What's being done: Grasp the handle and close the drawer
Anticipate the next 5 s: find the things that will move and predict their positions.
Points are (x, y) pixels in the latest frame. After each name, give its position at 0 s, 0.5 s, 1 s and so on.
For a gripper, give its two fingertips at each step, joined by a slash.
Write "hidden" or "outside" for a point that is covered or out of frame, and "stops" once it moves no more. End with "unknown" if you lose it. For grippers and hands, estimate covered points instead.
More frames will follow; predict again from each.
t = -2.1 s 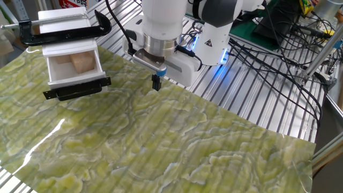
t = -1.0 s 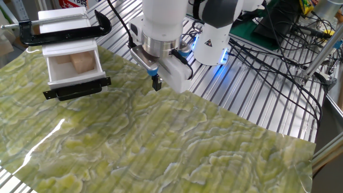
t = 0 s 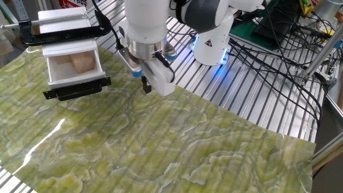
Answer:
gripper: (147, 91)/(147, 91) (146, 91)/(146, 91) (145, 91)/(145, 91) (143, 91)/(143, 91) (142, 91)/(142, 91) (140, 92)/(140, 92) (129, 92)/(129, 92) (126, 85)/(126, 85) (125, 84)/(125, 84) (120, 81)/(120, 81) (117, 78)/(117, 78)

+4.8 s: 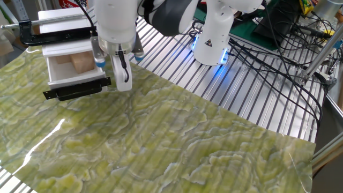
gripper: (117, 78)/(117, 78) (116, 78)/(116, 78) (113, 77)/(113, 77) (113, 78)/(113, 78) (113, 78)/(113, 78) (109, 75)/(109, 75) stops

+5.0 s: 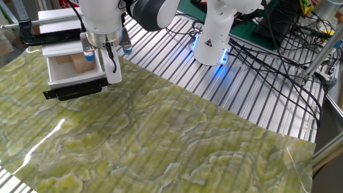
gripper: (111, 76)/(111, 76) (111, 76)/(111, 76) (109, 66)/(114, 86) (110, 67)/(116, 86) (110, 70)/(116, 89) stops

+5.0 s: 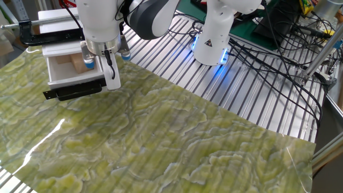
white drawer with black handle: (74, 72) (74, 73) (73, 73) (72, 71) (72, 69) (72, 68) (71, 66) (71, 64) (72, 62) stops
wooden block: (83, 62) (83, 63) (82, 63) (81, 62) (81, 60) (80, 59) (79, 57) (80, 55) (80, 53) stops
gripper: (109, 72)/(114, 92) (109, 72)/(114, 92) (109, 81)/(109, 81) (107, 80)/(107, 80) (107, 77)/(107, 77) (107, 75)/(107, 75) (106, 73)/(106, 73) (106, 73)/(106, 73) (107, 68)/(107, 68) stops

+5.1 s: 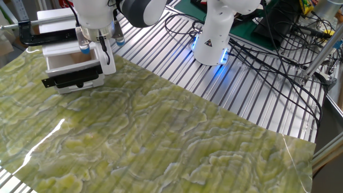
white drawer with black handle: (72, 61) (71, 60) (71, 60) (71, 60) (71, 59) (70, 57) (69, 54) (68, 50) stops
gripper: (107, 66)/(107, 66) (106, 66)/(106, 66) (106, 66)/(106, 66) (106, 67)/(106, 67) (106, 66)/(106, 66) (106, 66)/(106, 66) (102, 58)/(102, 58) (103, 55)/(103, 55) stops

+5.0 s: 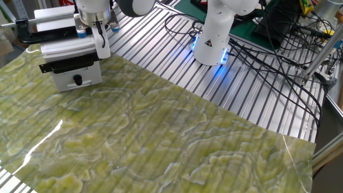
white drawer with black handle: (68, 48) (68, 48) (68, 48) (66, 45) (64, 41) (59, 40) stops
white plastic cabinet: (69, 49) (69, 49) (69, 49) (67, 46) (63, 44) (58, 42) stops
black C-clamp: (58, 27) (58, 27) (58, 26) (55, 24) (51, 22) (45, 20) stops
gripper: (102, 55)/(102, 55) (102, 55)/(102, 55) (102, 55)/(102, 55) (101, 48)/(101, 48) (97, 45)/(97, 45) (91, 43)/(91, 43) (90, 43)/(90, 43) (90, 43)/(90, 43) (90, 43)/(90, 43) (90, 43)/(90, 43) (88, 36)/(94, 51)

